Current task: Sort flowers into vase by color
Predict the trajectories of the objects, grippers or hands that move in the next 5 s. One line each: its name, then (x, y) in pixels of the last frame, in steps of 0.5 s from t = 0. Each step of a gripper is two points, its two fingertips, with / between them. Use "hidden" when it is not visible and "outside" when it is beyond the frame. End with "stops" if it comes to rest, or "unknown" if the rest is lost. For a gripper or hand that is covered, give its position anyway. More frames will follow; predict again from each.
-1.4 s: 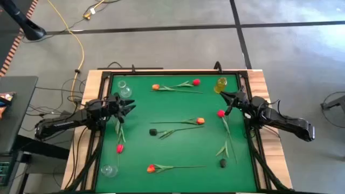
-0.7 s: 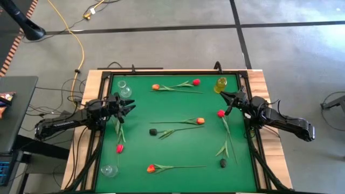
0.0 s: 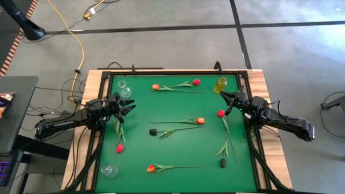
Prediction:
robot's left gripper: (135, 102)/(136, 106) (135, 102)/(136, 106) (135, 103)/(136, 106) (135, 101)/(136, 103) (132, 86)/(134, 90) (156, 86)/(158, 91) (140, 106)/(144, 109) (120, 116)/(126, 117) (115, 119)/(121, 120) (114, 121)/(119, 121) (117, 122)/(119, 122)
robot's right gripper: (220, 94)/(221, 92) (220, 94)/(221, 92) (220, 94)/(221, 92) (220, 93)/(221, 92) (223, 85)/(224, 84) (212, 80)/(213, 78) (207, 81)/(207, 80) (202, 83)/(203, 82) stops

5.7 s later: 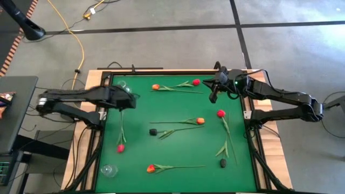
black tulip: (120, 114) (120, 80) (114, 63) (115, 56) (120, 55) (121, 59) (122, 66) (122, 70) stops
robot's left gripper: (123, 101)/(123, 101) (119, 68)/(119, 68) (109, 54)/(109, 54) (114, 46)/(114, 46) (119, 45)/(119, 45) (117, 50)/(117, 50) (123, 59)/(123, 59) (123, 66)/(123, 66) (118, 72)/(122, 74) (124, 81)/(127, 85) (140, 98)/(140, 103)
robot's right gripper: (202, 83)/(203, 81) (202, 83)/(203, 81) (201, 82)/(202, 80) (201, 81)/(202, 80) (201, 81)/(202, 80) (201, 81)/(202, 80) (201, 81)/(202, 79) (201, 81)/(202, 79) (201, 81)/(202, 79) (202, 76)/(203, 75) (203, 95)/(203, 93)

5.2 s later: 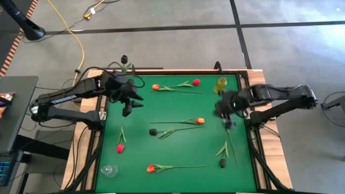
black tulip: (225, 144) (225, 144) (225, 144) (225, 144) (223, 144) (221, 124) (221, 94) (209, 85) (193, 93) (184, 96) (183, 96)
robot's left gripper: (143, 100)/(143, 105) (153, 105)/(155, 110) (153, 108)/(154, 114) (153, 111)/(154, 117) (153, 110)/(154, 116) (153, 110)/(154, 116) (155, 108)/(156, 114) (164, 96)/(166, 102) (177, 99)/(177, 105) (177, 101)/(177, 107) (177, 104)/(177, 107)
robot's right gripper: (214, 117)/(214, 114) (233, 145)/(228, 140) (229, 147)/(224, 143) (227, 148)/(223, 145) (225, 149)/(225, 149) (208, 137)/(208, 136) (216, 96)/(216, 96) (208, 83)/(208, 82) (190, 94)/(189, 93) (181, 98)/(181, 97) (181, 98)/(181, 97)

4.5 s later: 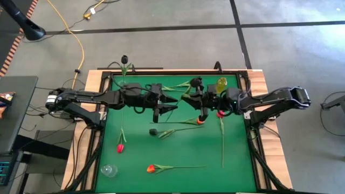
black tulip: (184, 96) (183, 96) (183, 97) (173, 81) (143, 60) (123, 58) (119, 61) (117, 61) (116, 62) (117, 67) (116, 70)
robot's left gripper: (177, 101)/(177, 107) (177, 104)/(177, 107) (177, 105)/(177, 105) (173, 94)/(173, 95) (141, 66)/(141, 66) (124, 67)/(125, 67) (119, 68)/(119, 68) (118, 68)/(118, 68) (117, 70)/(117, 70) (118, 72)/(119, 72) (118, 75)/(123, 77)
robot's right gripper: (181, 98)/(181, 97) (181, 98)/(181, 97) (181, 99)/(181, 98) (181, 103)/(180, 96) (181, 107)/(180, 99) stops

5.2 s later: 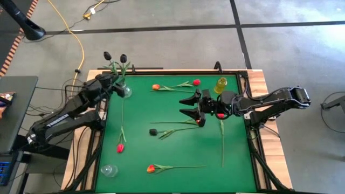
black tulip: (174, 131) (174, 131) (174, 131) (174, 131) (174, 131) (174, 131) (175, 132) (181, 119) (185, 99) (179, 91) (176, 91)
robot's left gripper: (120, 77)/(125, 79) (136, 105)/(136, 109) (146, 116)/(147, 122) (152, 118)/(152, 124) (153, 115)/(154, 121) (153, 116)/(154, 122) (154, 115)/(154, 121) (158, 106)/(158, 113) (157, 97)/(158, 103) (173, 100)/(173, 106) (176, 96)/(178, 101)
robot's right gripper: (180, 110)/(179, 102) (179, 107)/(179, 99) (181, 119)/(182, 110) (179, 127)/(180, 119) (180, 132)/(179, 123) (179, 135)/(178, 128) (179, 134)/(179, 134) (188, 123)/(188, 123) (194, 97)/(194, 97) (183, 96)/(183, 96) (181, 100)/(181, 100)

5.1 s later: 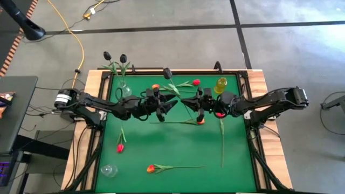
black tulip: (176, 92) (171, 97) (170, 96) (170, 96) (166, 95) (149, 88) (122, 80) (116, 75) (118, 73) stops
robot's left gripper: (176, 95)/(178, 101) (176, 95)/(178, 100) (177, 98)/(178, 101) (178, 100)/(178, 101) (177, 100)/(177, 101) (153, 86)/(153, 86) (124, 74)/(124, 74) (118, 70)/(118, 70) (121, 69)/(121, 69) (123, 73)/(123, 73) (120, 75)/(123, 76)
robot's right gripper: (181, 100)/(181, 100) (176, 106)/(176, 106) (175, 104)/(175, 104) (174, 106)/(174, 104) (175, 107)/(175, 102) (179, 107)/(179, 100) (179, 110)/(179, 102) stops

